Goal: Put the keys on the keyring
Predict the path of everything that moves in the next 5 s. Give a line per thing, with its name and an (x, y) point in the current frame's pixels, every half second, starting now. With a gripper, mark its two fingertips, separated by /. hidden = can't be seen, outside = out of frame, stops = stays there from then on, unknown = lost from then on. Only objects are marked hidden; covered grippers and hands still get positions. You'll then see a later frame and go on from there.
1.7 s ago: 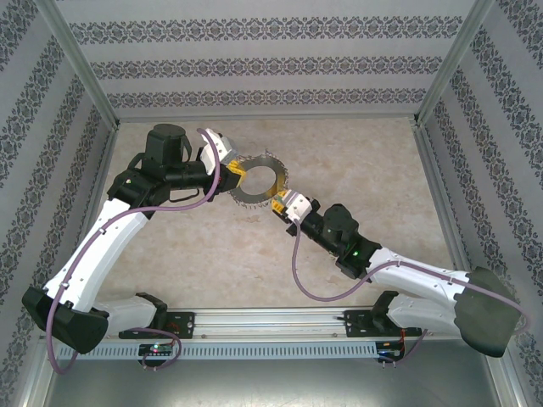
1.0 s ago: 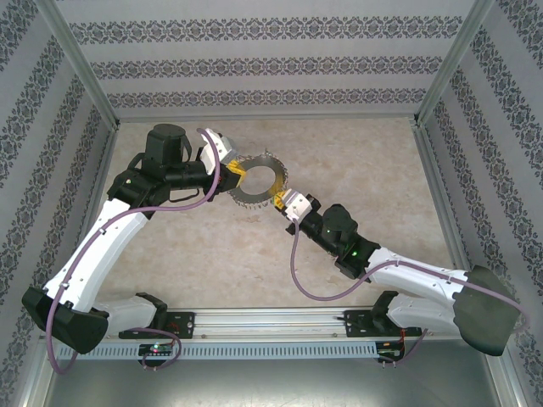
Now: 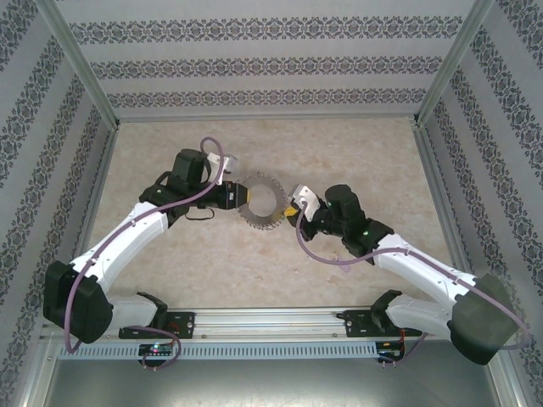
metal keyring disc with small rings: (262, 201) (268, 215) (269, 227) (269, 231) (271, 229) (262, 229) (255, 236) (259, 240) (271, 236) stops
key with red tag: hidden hidden (246, 237) (253, 240) (265, 245) (249, 238) (247, 236) (253, 245) (264, 254) (278, 252) (281, 258)
key with green tag: (284, 214) (290, 224) (293, 230) hidden (278, 231) hidden hidden hidden hidden (281, 234) (272, 232)
robot's left gripper: (246, 195)/(250, 195) (238, 222)/(250, 220) (213, 222)/(232, 220) (220, 204)/(236, 208) (247, 189)/(251, 199) (233, 189)/(240, 198) (233, 197)/(239, 204) (233, 197)/(240, 204) (240, 197)/(245, 209) (260, 211)/(262, 226) (269, 218)/(269, 233)
robot's right gripper: (286, 213)/(286, 213) (282, 224)/(282, 224) (279, 222)/(279, 222) (283, 222)/(283, 221) (275, 220)/(275, 219) (272, 240)/(272, 240) (269, 257)/(269, 257) (274, 243)/(274, 242) (282, 219)/(282, 218) (279, 228)/(279, 227) (276, 228)/(276, 228)

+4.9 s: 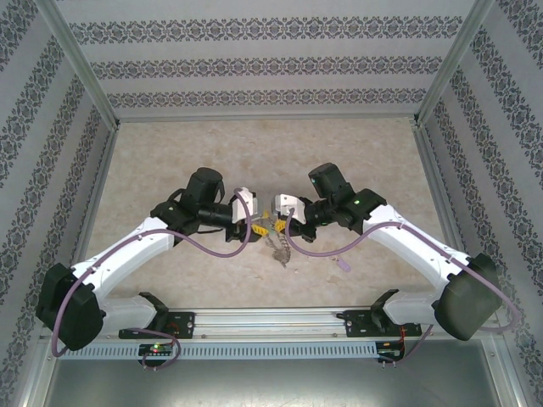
key with red tag: (283, 259) (273, 254) (264, 250) (264, 252) (264, 254) (264, 256) (266, 257) stops
robot's left gripper: (268, 218)/(268, 232) (271, 221)/(271, 234) (272, 222)/(272, 231) (272, 225)/(272, 226) (274, 229)/(274, 230) (274, 227)/(275, 227) (275, 225)/(275, 226) (274, 222)/(275, 230) (274, 224)/(275, 230) stops

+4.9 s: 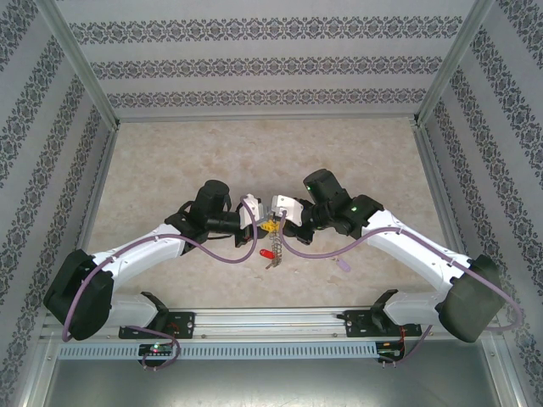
robot's right gripper: (277, 228)/(277, 228) (280, 226)/(281, 222) (280, 224)/(280, 220) (280, 223)/(281, 218) (278, 222)/(279, 217) (279, 221)/(279, 220) (280, 224)/(280, 224) (280, 225)/(280, 224) (280, 224)/(280, 224) (280, 225)/(280, 223) (298, 201)/(304, 193)

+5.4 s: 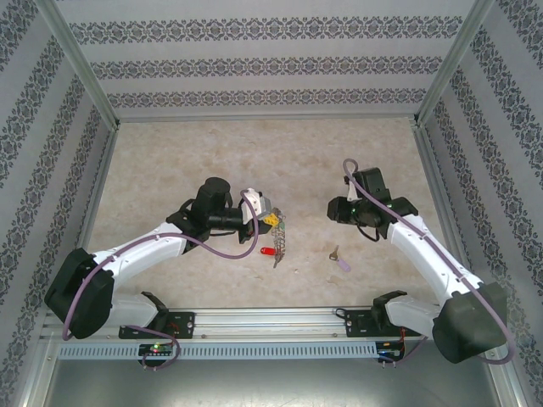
key with purple tag: (340, 261) (340, 261) (340, 261) (329, 260) (318, 260) stops
robot's right gripper: (331, 210)/(340, 212) (334, 250)/(343, 253) (334, 257)/(344, 261) (313, 255)/(323, 259) (303, 243)/(312, 243) (309, 252)/(316, 251) stops

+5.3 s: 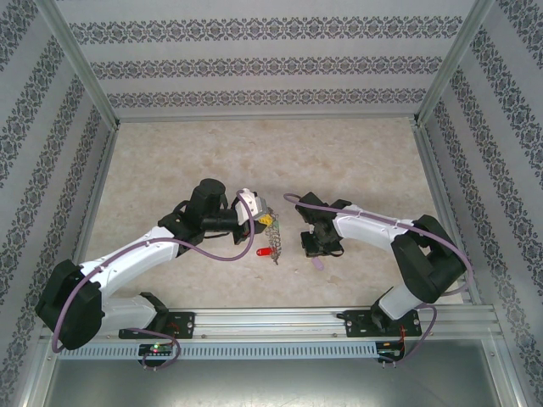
key with purple tag: (316, 259) (316, 259) (316, 259) (316, 259) (315, 258) (315, 242) (311, 220) (303, 225) (292, 224) (286, 223) (282, 220)
robot's right gripper: (312, 254)/(316, 253) (312, 254)/(316, 254) (313, 252)/(315, 252) (312, 253)/(316, 253) (314, 253)/(315, 253) (313, 237)/(313, 237) (311, 218)/(311, 218) (303, 222)/(303, 222) (291, 221)/(292, 221) (285, 223)/(285, 222) (280, 220)/(280, 220)

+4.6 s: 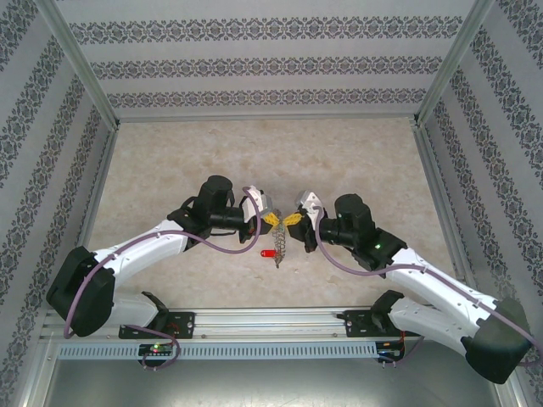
robot's right gripper: (283, 223)/(284, 223) (280, 219)/(280, 219) (279, 219)/(279, 218) (286, 212)/(287, 212) (286, 214)/(287, 213) (285, 216)/(285, 216) (282, 217)/(283, 217) (281, 219)/(281, 219) stops

